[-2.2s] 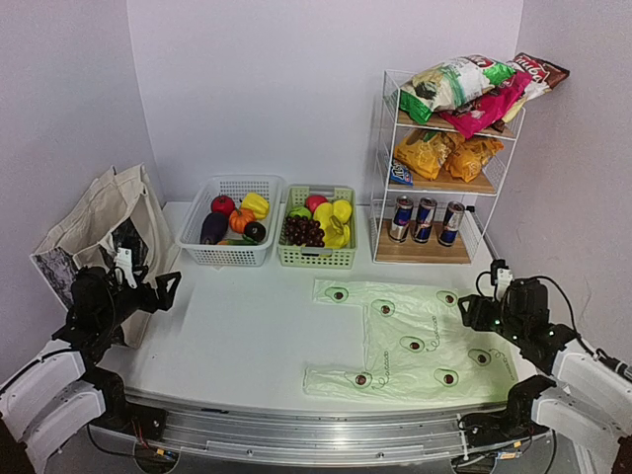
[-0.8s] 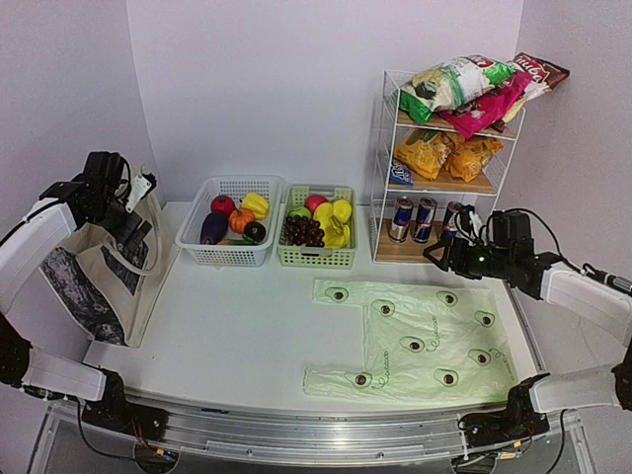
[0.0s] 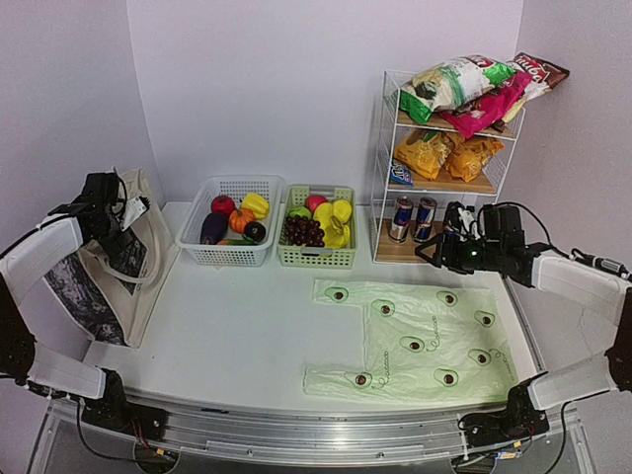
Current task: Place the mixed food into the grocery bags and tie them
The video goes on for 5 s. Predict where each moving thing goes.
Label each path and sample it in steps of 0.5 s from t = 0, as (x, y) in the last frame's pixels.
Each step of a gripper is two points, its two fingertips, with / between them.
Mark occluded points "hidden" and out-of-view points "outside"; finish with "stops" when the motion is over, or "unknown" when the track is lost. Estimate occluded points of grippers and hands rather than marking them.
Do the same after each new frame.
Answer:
beige canvas tote bag: (113, 256) (106, 204) (136, 168) (202, 227) (240, 286) (240, 294) (242, 297) (243, 297) (242, 296) stops
robot's left gripper: (106, 224)/(121, 243) (99, 183)/(99, 183) (110, 100)/(110, 100) (153, 172)/(153, 172) (224, 249)/(224, 249) (233, 286)/(233, 286) (244, 304)/(231, 336) (246, 246)/(233, 307) (243, 196)/(240, 237) (241, 235)/(233, 267) (230, 237)/(230, 237)
robot's right gripper: (417, 251)/(433, 256) (421, 241)/(437, 247) (421, 234)/(436, 242) (409, 220)/(422, 229) (382, 237)/(397, 243) (373, 242)/(390, 246) (331, 234)/(360, 239) (306, 229)/(344, 237) (325, 222)/(368, 227) (350, 219)/(391, 226) (427, 101)/(455, 131)

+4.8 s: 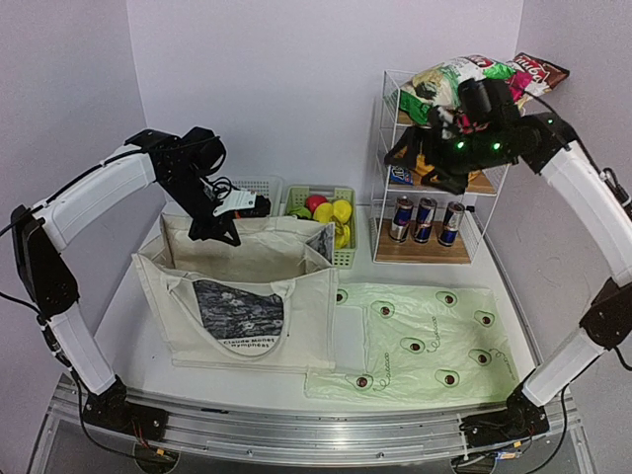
beige canvas tote bag: (241, 293) (238, 289) (236, 284) (236, 285) (238, 284) (240, 283) (242, 281) (245, 281) (246, 282) (249, 281) (253, 279)
green Chuba cassava chips bag: (451, 85) (451, 85) (451, 85) (451, 84) (460, 73) (428, 59) (346, 72) (257, 178) (224, 216) (219, 231) (229, 235)
robot's left gripper: (238, 244)/(238, 244) (225, 235)/(225, 236) (228, 238)/(228, 238) (228, 238)/(228, 238) (230, 233)/(230, 234) (232, 232)/(232, 232) (235, 230)/(235, 230) (239, 232)/(239, 232) stops
robot's right gripper: (386, 161)/(421, 181) (441, 78)/(471, 107) (485, 55)/(510, 84) (480, 59)/(492, 72) (482, 57)/(482, 57) outside (383, 9)/(383, 9) (268, 121)/(268, 121) (212, 168)/(212, 168) (226, 222)/(226, 222) (219, 189)/(219, 189)

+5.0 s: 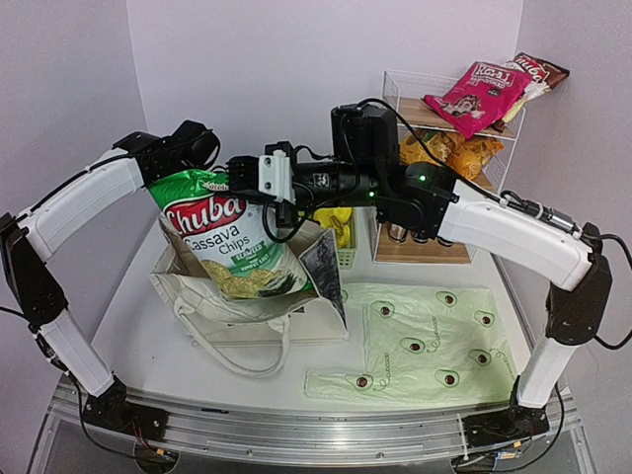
beige canvas tote bag: (253, 278) (260, 272) (262, 270) (264, 270) (270, 270) stops
green Chuba cassava chips bag: (230, 235) (239, 236) (254, 226) (262, 221) (269, 229) (257, 230) (252, 243) (263, 250) (268, 253) stops
robot's left gripper: (243, 232)/(243, 232) (245, 232)/(245, 232) (244, 185)/(251, 217) (203, 144)/(206, 180) (203, 196)/(196, 249) (200, 192)/(195, 240) (201, 190)/(196, 243) (205, 177)/(208, 228) (215, 164)/(227, 204) (226, 164)/(238, 203) (228, 164)/(239, 205)
robot's right gripper: (220, 190)/(220, 189) (235, 208)/(235, 208) (252, 206)/(252, 206) (258, 189)/(258, 189) (264, 186)/(264, 186) (258, 207)/(258, 207) (265, 233)/(263, 217) (258, 208)/(268, 170) (403, 139)/(430, 136) (406, 175)/(426, 181) (393, 169)/(418, 171)

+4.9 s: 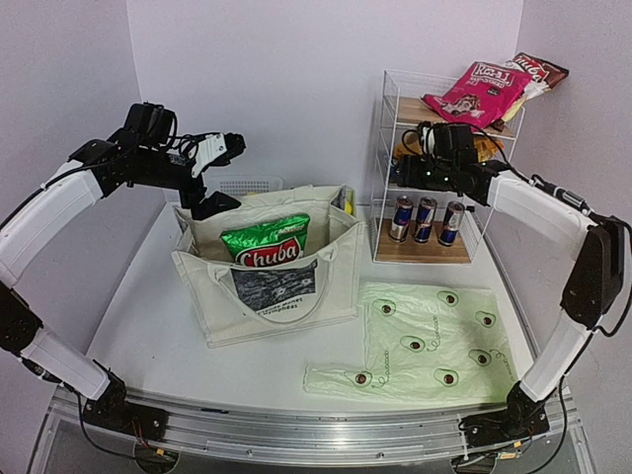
robot's right gripper: (394, 171)/(419, 174) (390, 167)/(415, 168) (393, 175)/(406, 175) (402, 174)/(402, 174) (405, 164)/(405, 164) (396, 163)/(410, 163) (388, 162)/(410, 161) (392, 166)/(414, 165) (385, 166)/(410, 166) (395, 167)/(400, 167) (400, 168)/(402, 168)

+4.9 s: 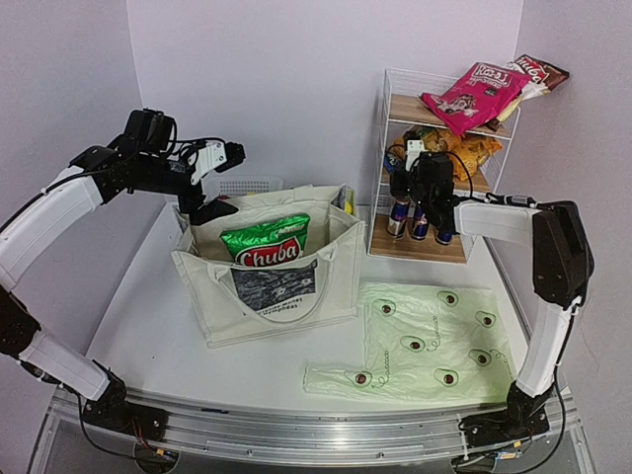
blue M&M's packet: (397, 164) (410, 171) (410, 181) (347, 206) (299, 228) (298, 253) (302, 260) (302, 260) (302, 260) (303, 261) (305, 265)
robot's left gripper: (227, 168)/(236, 210) (227, 168)/(236, 211) (227, 168)/(237, 211) (230, 172)/(239, 213) (235, 191)/(240, 223) (239, 212)/(239, 213) stops
robot's right gripper: (397, 168)/(399, 168) (413, 164)/(415, 164) (433, 186)/(435, 186) (345, 187)/(346, 185) (308, 215)/(308, 213) (289, 216)/(302, 181) (374, 173)/(402, 170) (417, 166)/(440, 175) (420, 154)/(442, 165) (421, 144)/(441, 155) (432, 153)/(432, 153)

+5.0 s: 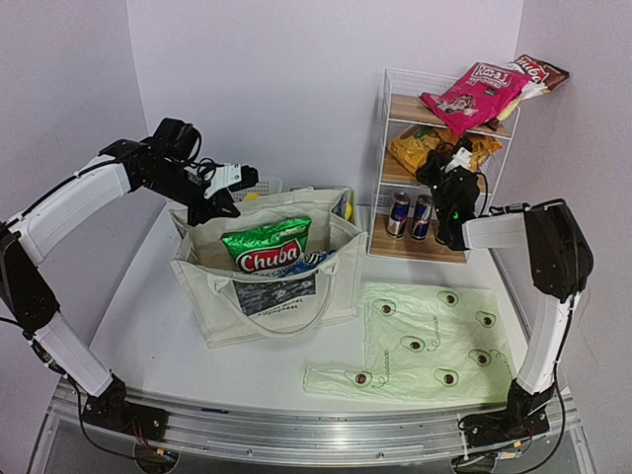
yellow Lot 100 candy bag: (417, 152) (415, 159) (415, 163) (415, 163) (416, 163) (417, 164) (417, 173) (415, 181) (414, 187) (339, 209) (270, 228)
robot's right gripper: (432, 153)/(432, 153) (432, 155)/(432, 155) (433, 165)/(433, 165) (430, 158)/(430, 158) (430, 147)/(430, 147) (436, 151)/(437, 151) (426, 152)/(441, 168) (429, 160)/(430, 160) (423, 169)/(423, 169) (322, 125)/(322, 125) (277, 214)/(277, 214)

